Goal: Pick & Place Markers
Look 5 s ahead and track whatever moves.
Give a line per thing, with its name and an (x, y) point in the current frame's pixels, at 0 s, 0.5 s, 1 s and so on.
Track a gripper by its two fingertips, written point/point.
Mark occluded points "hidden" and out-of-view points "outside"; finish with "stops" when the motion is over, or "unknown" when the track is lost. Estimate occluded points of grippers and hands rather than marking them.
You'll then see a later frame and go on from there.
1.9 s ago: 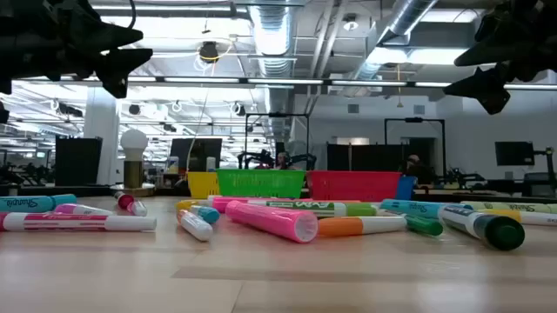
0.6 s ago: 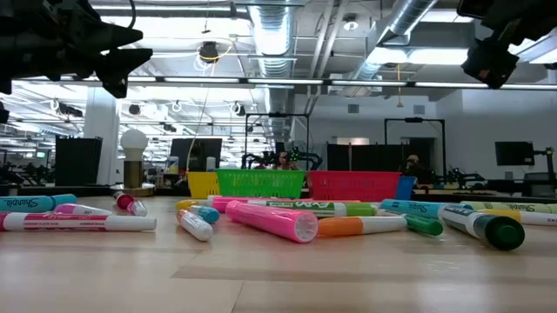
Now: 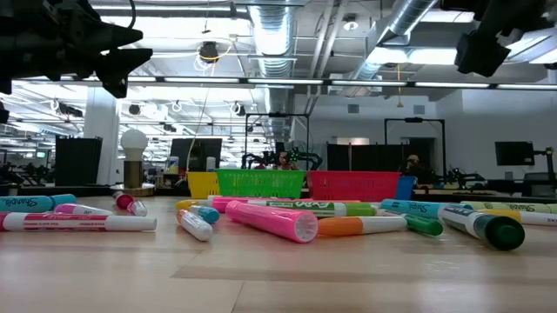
white marker with yellow cap: (540, 217) (540, 217) (540, 217) (540, 217) (540, 217) (540, 217) (540, 217) (527, 189) (456, 89) hidden hidden
dark green Expo marker: (479, 225) (479, 225) (479, 225) (479, 225) (479, 225) (479, 225) (479, 225) (464, 226) (470, 227) (494, 229) (473, 227)
robot's left gripper: (153, 53)/(143, 38) (153, 53)/(143, 38) (158, 69)/(148, 55) (159, 70)/(149, 58) (159, 67)/(149, 54) (159, 65)/(149, 52) (159, 64)/(149, 51) (159, 63)/(149, 50) (159, 62)/(149, 49) stops
robot's right gripper: (479, 40)/(462, 72) (469, 41)/(454, 73) (519, 93)/(496, 118) outside/(533, 176) (549, 212)/(527, 211) (547, 232)/(531, 227) (538, 230)/(535, 229) (512, 198)/(511, 199) (462, 92)/(461, 93) outside outside

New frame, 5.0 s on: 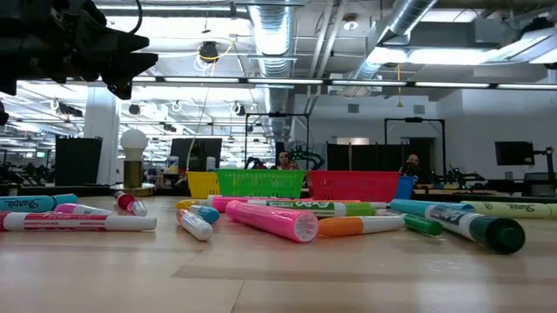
white marker with yellow cap: hidden (342, 61) (350, 96) (357, 130) (367, 159) hidden hidden hidden hidden hidden hidden
blue Sharpie highlighter: (432, 210) (418, 210) (422, 210) stops
robot's right gripper: outside (341, 66)/(341, 66) (368, 94)/(368, 94) (363, 121)/(363, 121) (372, 163)/(372, 163) (378, 178)/(377, 179) (373, 185)/(372, 185) (373, 175)/(372, 175) (367, 79)/(365, 83) (370, 52)/(369, 58) (364, 89)/(366, 93)

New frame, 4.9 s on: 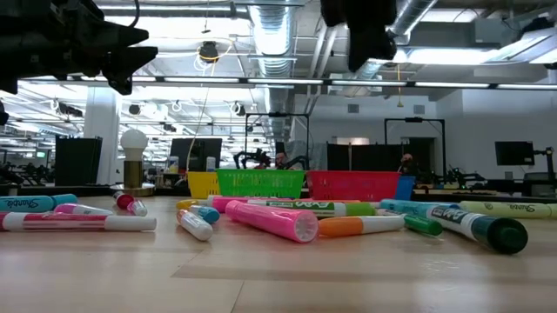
white marker with dark blue cap: hidden hidden hidden hidden hidden hidden hidden hidden hidden (450, 194) (431, 114)
robot's right gripper: (355, 69)/(357, 74) (442, 145)/(441, 144) (447, 171)/(445, 171) (451, 189)/(449, 189) (444, 192)/(442, 192) (438, 196)/(436, 196) (433, 199)/(432, 199) (434, 211)/(433, 210) (437, 212)/(437, 212) (447, 206)/(447, 206) (440, 122)/(440, 122)

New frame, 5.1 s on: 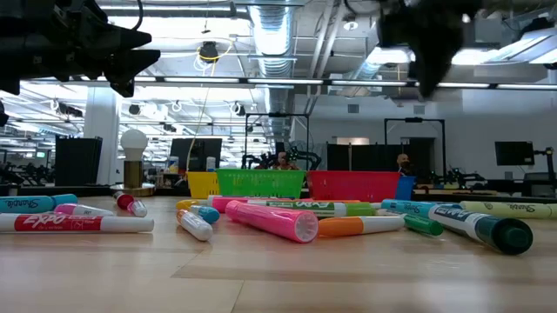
white marker with dark blue cap: (426, 94) (389, 67) (372, 84) (366, 132) hidden hidden hidden hidden hidden hidden hidden
robot's right gripper: (424, 100)/(424, 101) (388, 70)/(388, 70) (371, 87)/(371, 87) (368, 134)/(368, 133) (372, 175)/(372, 174) (373, 189)/(373, 189) (372, 189)/(372, 189) (373, 189)/(372, 188) (363, 143)/(364, 142) (362, 87)/(363, 89) (360, 52)/(359, 57)

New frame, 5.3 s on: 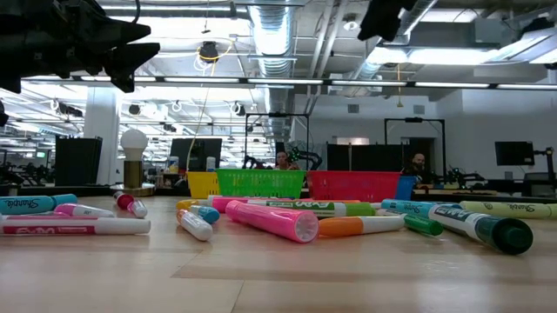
white marker with black cap: hidden hidden hidden hidden hidden hidden hidden (336, 171) (329, 94) (329, 70) (351, 92)
robot's right gripper: (364, 31)/(362, 38) (350, 83)/(353, 91) (349, 139)/(359, 146) (341, 163)/(355, 167) (343, 191)/(357, 192) (342, 214)/(355, 212) (345, 213)/(351, 212) (336, 181)/(338, 181) (341, 89)/(341, 91) (334, 65)/(333, 66) (353, 96)/(353, 97)

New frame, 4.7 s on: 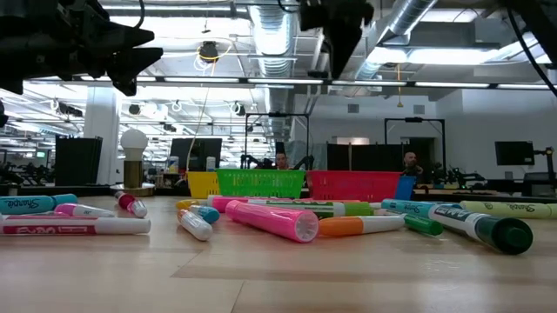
white marker with black cap: (333, 76) (362, 103) (377, 145) (379, 169) hidden hidden hidden hidden hidden hidden hidden
robot's left gripper: (164, 53)/(155, 39) (164, 53)/(155, 39) (164, 52)/(155, 39) (164, 52)/(155, 38) (164, 52)/(155, 38) (164, 51)/(155, 37) (164, 51)/(155, 37) (164, 50)/(154, 36) (162, 34)/(152, 19) (154, 4)/outside outside
robot's right gripper: (337, 79)/(337, 80) (365, 103)/(365, 104) (378, 146)/(378, 146) (376, 177)/(375, 177) (379, 190)/(379, 189) (378, 191)/(376, 190) (370, 168)/(369, 167) (358, 84)/(359, 86) (385, 27)/(384, 34) (396, 21)/(394, 32) (414, 35)/(408, 47)

